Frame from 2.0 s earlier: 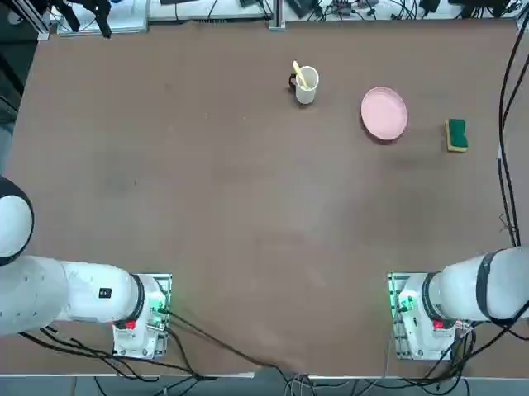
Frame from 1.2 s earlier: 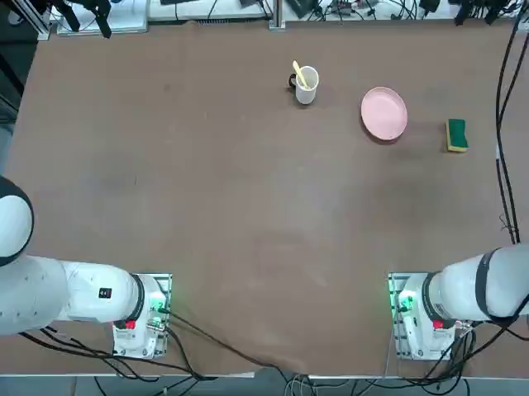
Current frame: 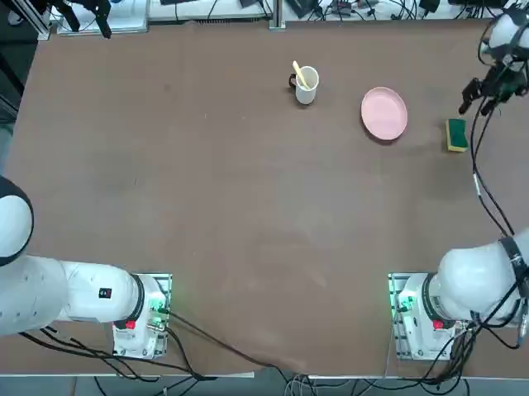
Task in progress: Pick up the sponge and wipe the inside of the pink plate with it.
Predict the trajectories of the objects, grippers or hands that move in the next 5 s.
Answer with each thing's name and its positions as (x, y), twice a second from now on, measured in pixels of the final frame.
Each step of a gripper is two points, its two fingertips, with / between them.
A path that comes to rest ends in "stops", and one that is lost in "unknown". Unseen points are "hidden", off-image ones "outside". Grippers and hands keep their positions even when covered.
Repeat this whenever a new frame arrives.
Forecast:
green and yellow sponge: (456, 135) (456, 135) (456, 135) (456, 135) (456, 133) (456, 131) (446, 115) (419, 107) (398, 105) (386, 111) (383, 118)
right gripper: (461, 113)/(484, 115) (458, 130)/(479, 132) (451, 136)/(472, 138) (448, 136)/(468, 139) (450, 135)/(464, 137) (452, 134)/(460, 135) (441, 117)/(448, 118) (415, 109)/(421, 110) (394, 107)/(401, 108) (382, 113)/(388, 114) (379, 120)/(385, 121)

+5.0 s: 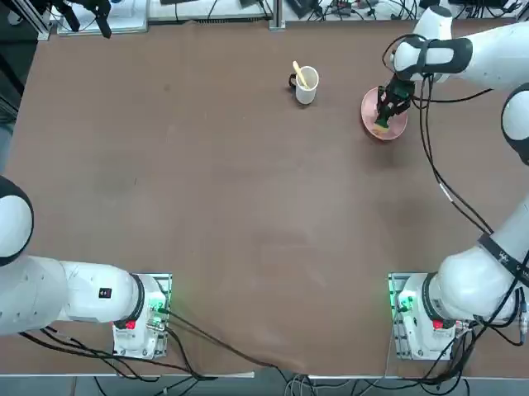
green and yellow sponge: (383, 118) (383, 122) (388, 123) (392, 124) (394, 122) (391, 116) (386, 110) (379, 108) (372, 108) (369, 111) (371, 117)
right gripper: (379, 120)/(385, 121) (379, 124)/(386, 125) (385, 125)/(391, 126) (388, 125)/(395, 126) (390, 124)/(397, 125) (387, 118)/(393, 119) (382, 113)/(388, 114) (375, 110)/(381, 111) (368, 110)/(374, 112) (365, 113)/(371, 115) (367, 118)/(374, 120)

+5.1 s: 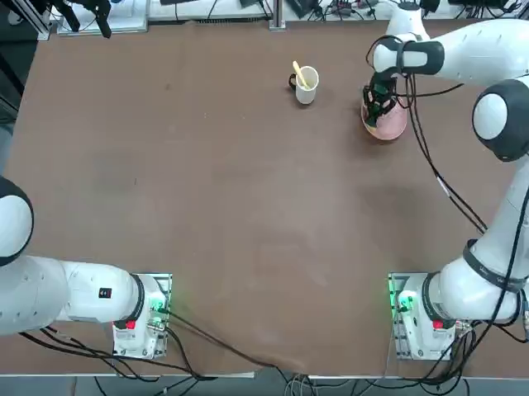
green and yellow sponge: (371, 118) (379, 123) (386, 125) (391, 125) (393, 120) (382, 114) (369, 109) (369, 116) (378, 123) (387, 125) (393, 120)
right gripper: (368, 120)/(374, 121) (376, 125)/(383, 126) (383, 127)/(389, 128) (388, 127)/(395, 128) (389, 121)/(396, 122) (379, 116)/(385, 117) (365, 111)/(371, 112) (365, 118)/(372, 120) (374, 125)/(381, 125) (384, 126)/(390, 127) (389, 122)/(396, 123)

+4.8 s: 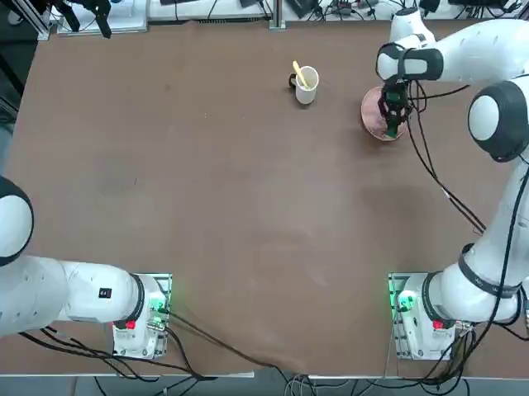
green and yellow sponge: (392, 125) (393, 115) (395, 105) (406, 101) (426, 105) (446, 108) (450, 116) (454, 125) (456, 129) stops
right gripper: (388, 127)/(395, 128) (390, 117)/(397, 118) (391, 107)/(398, 108) (402, 104)/(409, 104) (422, 106)/(429, 107) (442, 109)/(450, 110) (446, 117)/(454, 119) (449, 126)/(459, 128) (450, 119)/(466, 120) (451, 82)/(474, 82) (454, 55)/(478, 56)

